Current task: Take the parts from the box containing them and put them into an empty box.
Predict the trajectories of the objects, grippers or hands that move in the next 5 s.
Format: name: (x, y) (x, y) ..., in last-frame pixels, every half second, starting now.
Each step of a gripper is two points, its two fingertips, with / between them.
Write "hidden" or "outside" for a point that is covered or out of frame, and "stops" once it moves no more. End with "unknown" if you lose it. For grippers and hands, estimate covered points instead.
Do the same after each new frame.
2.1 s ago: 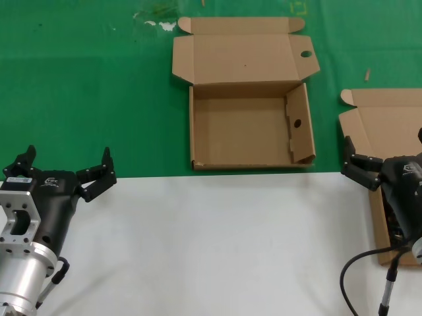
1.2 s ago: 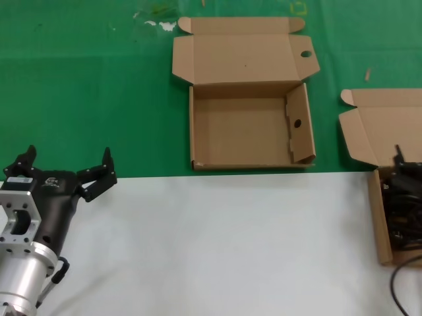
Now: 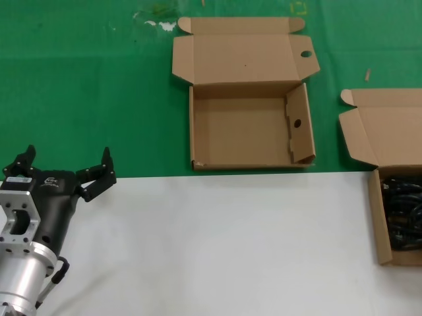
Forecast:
coiled black cable: (415, 205) (415, 205) (415, 205) (415, 205) (415, 205) (415, 201) (415, 174) (282, 136) (248, 124) (217, 127) (205, 153)
right gripper: outside outside outside outside outside outside outside (269, 140)/(274, 130) (240, 125)/(242, 114) (218, 119)/(220, 100) (220, 131)/(223, 90)

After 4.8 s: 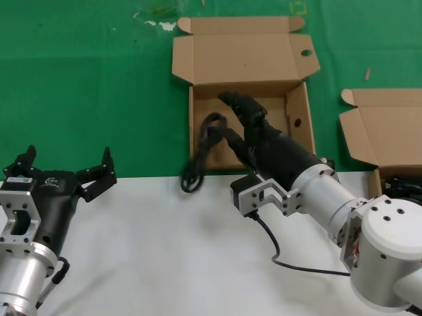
right gripper: (217, 128)/(220, 95) (224, 137)/(228, 82) (228, 132)/(256, 67) (246, 122)/(298, 68) (279, 119)/(346, 83) (322, 131)/(395, 112) (343, 137)/(417, 127) (346, 138)/(419, 130) stops

